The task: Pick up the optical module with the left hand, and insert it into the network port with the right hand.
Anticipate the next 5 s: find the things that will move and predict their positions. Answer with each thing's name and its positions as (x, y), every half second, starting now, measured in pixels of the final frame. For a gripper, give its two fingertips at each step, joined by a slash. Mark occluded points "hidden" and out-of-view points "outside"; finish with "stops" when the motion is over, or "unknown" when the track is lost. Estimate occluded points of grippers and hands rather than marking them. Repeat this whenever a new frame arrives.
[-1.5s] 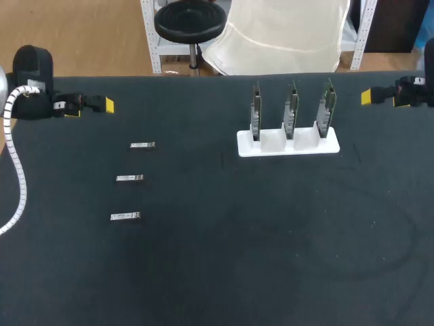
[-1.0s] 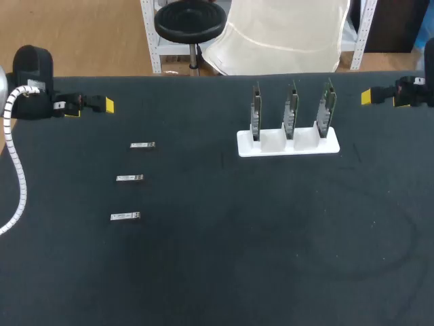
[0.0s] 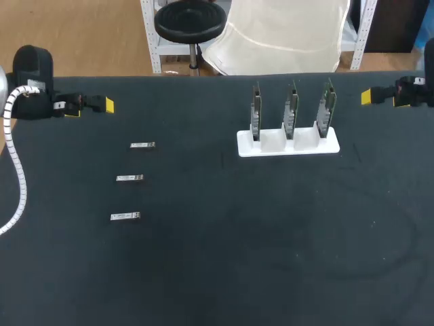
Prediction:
robot's left gripper: (79, 112)/(110, 108) (79, 112)/(110, 108) (71, 106)/(103, 113) (85, 95)/(107, 119) (110, 107)/(114, 140) (124, 116)/(118, 147) (129, 123)/(124, 154) (132, 126)/(127, 157) (135, 129)/(132, 159) (134, 132)/(132, 161) (135, 134)/(132, 163)

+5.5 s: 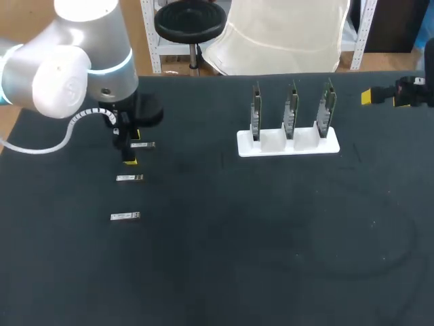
silver optical module: (142, 145) (144, 138) (147, 109) (165, 54) (199, 30) (230, 38) (255, 53) (262, 62) (264, 63) stops
robot's left gripper: (135, 139)/(132, 162) (135, 147)/(135, 151) (135, 117)/(136, 121) (155, 53)/(157, 57) (194, 45)/(197, 50) (228, 45)/(230, 49) (253, 63)/(254, 68) (261, 72)/(262, 77) (262, 71)/(262, 75) (262, 74)/(263, 78) (261, 76)/(262, 80)

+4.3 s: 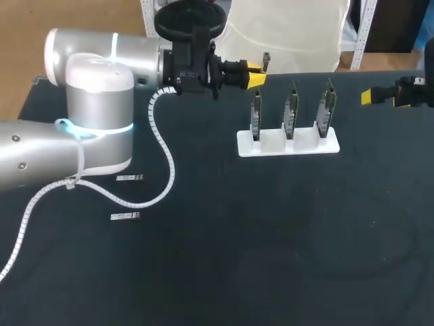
robot's right gripper: (365, 101)/(394, 103) (365, 101)/(394, 103) (365, 101)/(394, 103) (369, 87)/(398, 83) (349, 65)/(367, 47) (322, 72)/(325, 50) (303, 70)/(298, 48) (289, 72)/(281, 51) (280, 75)/(271, 53) (273, 76)/(264, 53) (270, 73)/(259, 50)

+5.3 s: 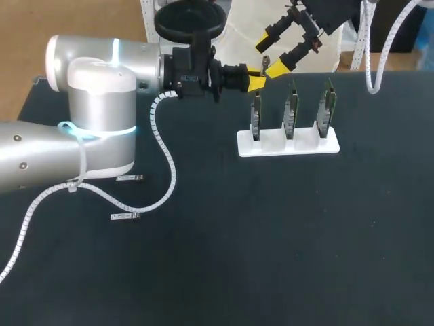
silver optical module: (264, 67) (264, 68) (265, 68) (266, 70) (266, 73) (264, 73) (264, 74) (264, 74) (265, 72) (263, 73) (261, 77)
robot's left gripper: (262, 76)/(263, 80) (262, 76)/(263, 80) (262, 77)/(263, 81) (260, 69)/(265, 87) (243, 64)/(249, 95) (236, 83)/(240, 111) (234, 88)/(239, 115) (238, 94)/(243, 120) stops
robot's right gripper: (268, 73)/(258, 50) (266, 68)/(261, 56) (265, 64)/(263, 61) (267, 64)/(266, 60) (268, 66)/(267, 62) (266, 66)/(265, 62) (266, 66)/(264, 62) (266, 66)/(265, 62) (267, 64)/(265, 60) (265, 64)/(264, 60) (261, 70)/(259, 66)

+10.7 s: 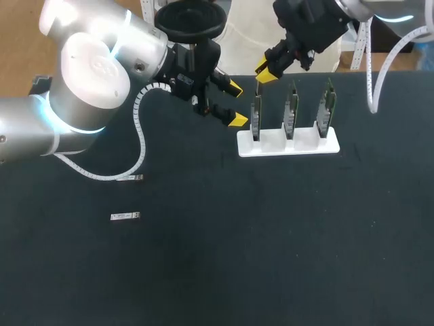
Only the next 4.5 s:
silver optical module: (259, 83) (259, 83) (259, 82) (259, 81) (258, 83) (258, 85) (258, 92) (257, 98) stops
robot's right gripper: (259, 78)/(259, 73) (258, 75)/(258, 71) (259, 78)/(258, 73) (258, 75)/(257, 70) (258, 78)/(257, 73) (258, 80)/(257, 75) (260, 86)/(257, 68) (271, 78)/(266, 57) (261, 72)/(260, 69) (258, 78)/(258, 77)

